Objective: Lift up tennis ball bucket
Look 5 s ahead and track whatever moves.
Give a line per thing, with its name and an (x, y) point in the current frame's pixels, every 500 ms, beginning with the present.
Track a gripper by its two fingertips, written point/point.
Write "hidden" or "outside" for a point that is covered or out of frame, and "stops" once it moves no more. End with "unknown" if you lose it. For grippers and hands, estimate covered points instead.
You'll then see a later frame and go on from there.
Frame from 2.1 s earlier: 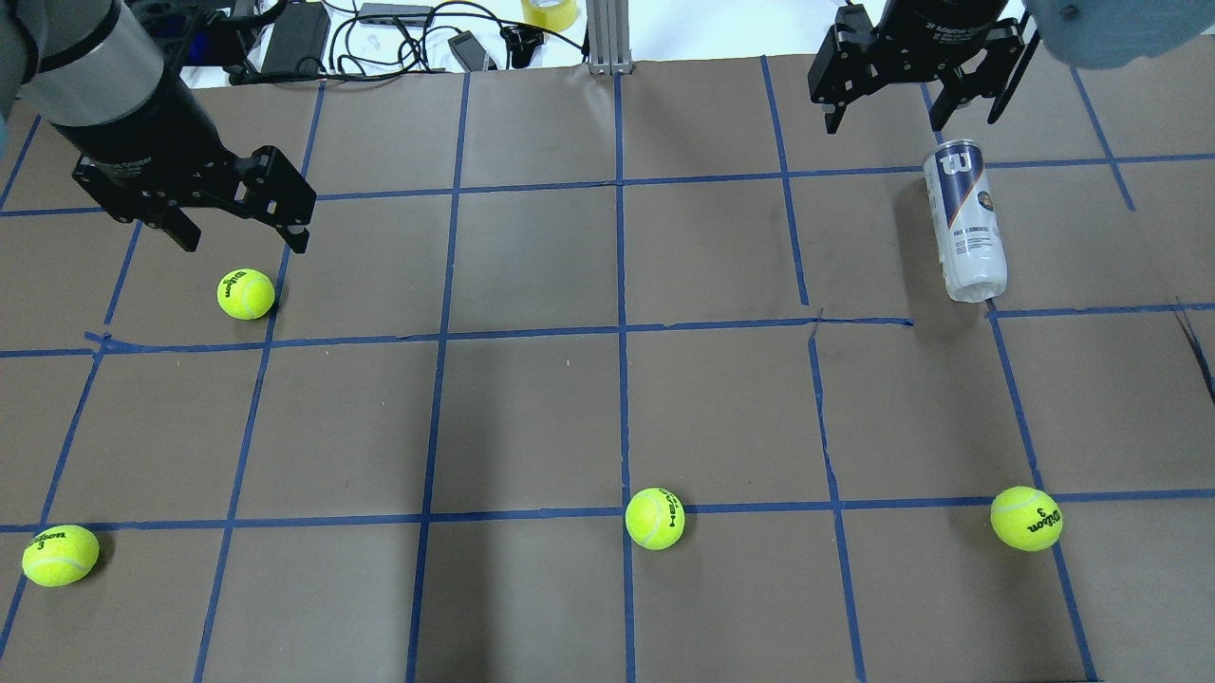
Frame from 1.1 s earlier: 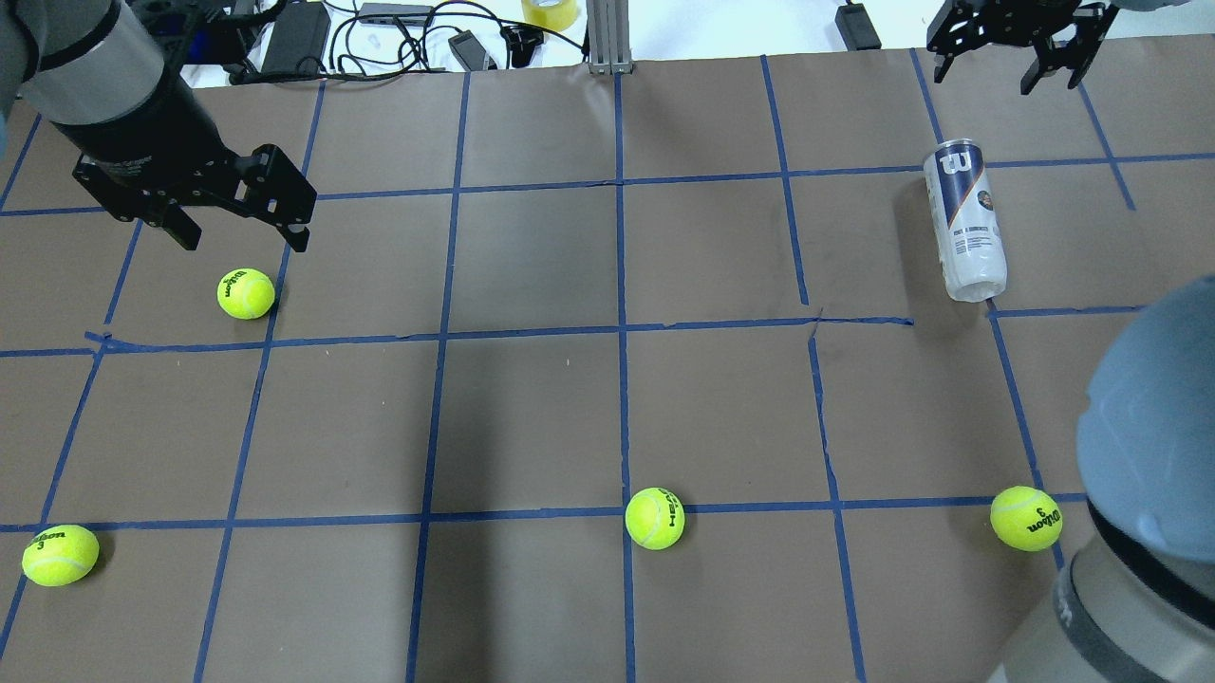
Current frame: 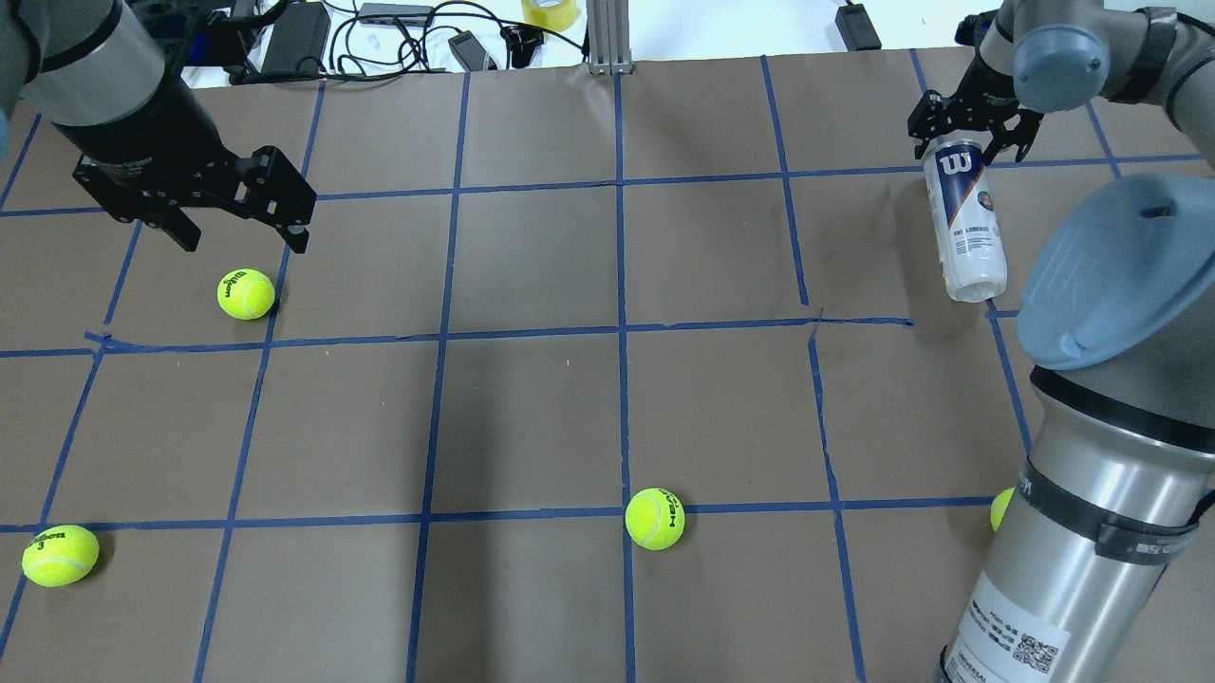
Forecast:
clear tennis ball can with white and blue label: (964, 220) (965, 219) (949, 204) (863, 182) (701, 203) (599, 239) (558, 265) (551, 271) stops
robot's left gripper: (201, 244)/(300, 245) (204, 245)/(303, 245) (203, 244)/(303, 245) (205, 243)/(304, 243) (207, 243)/(305, 243) (206, 243)/(305, 243) (205, 243)/(304, 243) (205, 244)/(305, 243) (207, 243)/(306, 244) (222, 240)/(317, 236) (259, 227)/(343, 220)
robot's right gripper: (922, 152)/(985, 158) (917, 166)/(977, 170) (916, 150)/(968, 152) (783, 133)/(833, 117) (590, 200)/(622, 160) (498, 272)/(505, 221) (483, 298)/(485, 248) (490, 306)/(493, 244) (561, 232)/(576, 169) (683, 162)/(719, 103) (770, 167)/(829, 117)

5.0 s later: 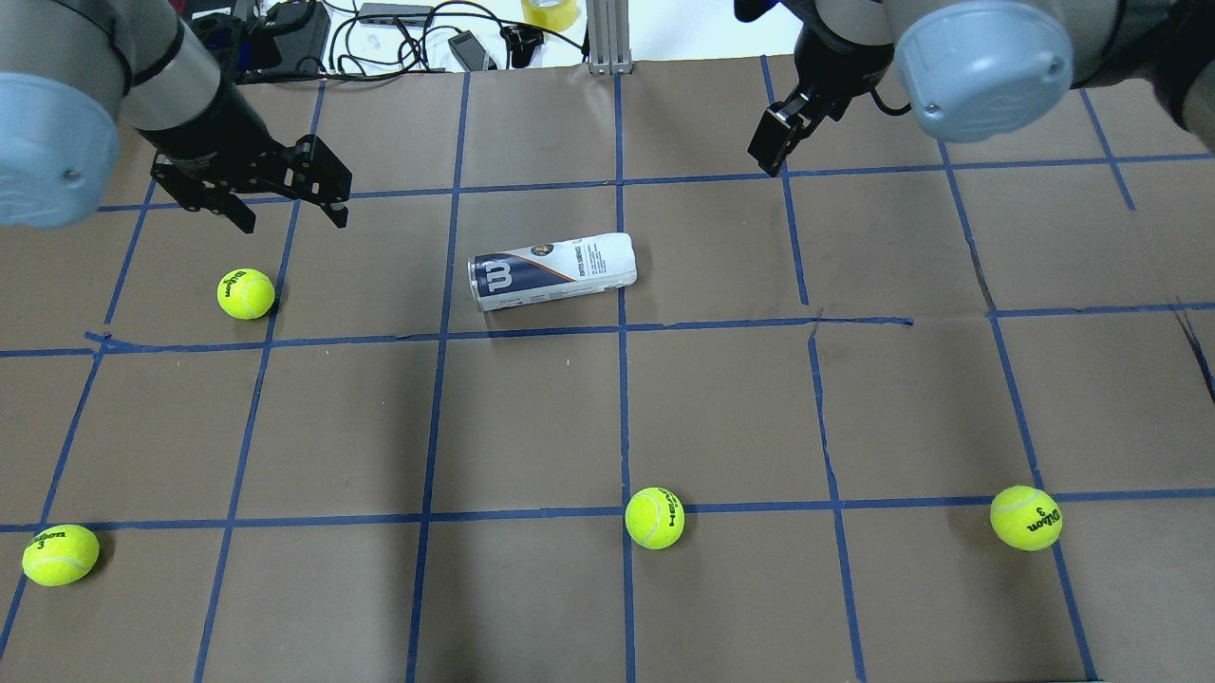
clear tennis ball can with white and blue label: (551, 271) (551, 271) (551, 271) (551, 271) (551, 271) (545, 260) (536, 239) (501, 198) (477, 184) (491, 199) (503, 202)
robot's left gripper: (259, 227)/(343, 220) (369, 251)/(433, 234) (412, 257)/(468, 235) (445, 270)/(494, 245) (470, 278)/(514, 248) (493, 273)/(521, 247) (501, 218)/(504, 213) (482, 146)/(484, 144) (475, 140)/(478, 139) (505, 160)/(508, 161) (517, 159)/(520, 159)
robot's right gripper: (770, 167)/(829, 117) (792, 150)/(876, 117) (803, 169)/(898, 156) (835, 160)/(936, 151) (849, 172)/(954, 165) (857, 174)/(963, 166) stops

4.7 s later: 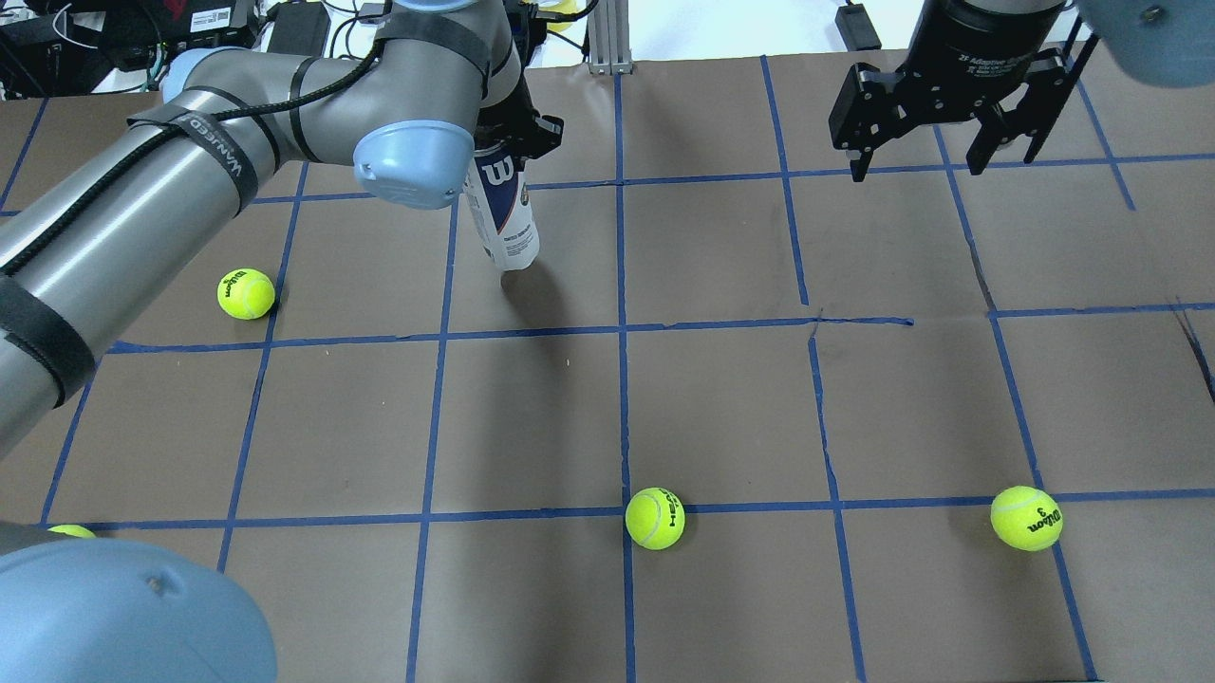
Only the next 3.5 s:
robot's left gripper: (513, 162)/(517, 162) (520, 158)/(523, 159) (523, 164)/(526, 165) (515, 163)/(539, 167) (482, 140)/(557, 149) (419, 119)/(506, 128) (277, 133)/(374, 133) (213, 170)/(310, 164)
robot's right gripper: (860, 174)/(967, 168) (860, 175)/(967, 169) (859, 176)/(966, 170) (859, 178)/(965, 172) (858, 178)/(964, 172) (858, 175)/(964, 170) (856, 166)/(962, 160) (856, 145)/(961, 141)

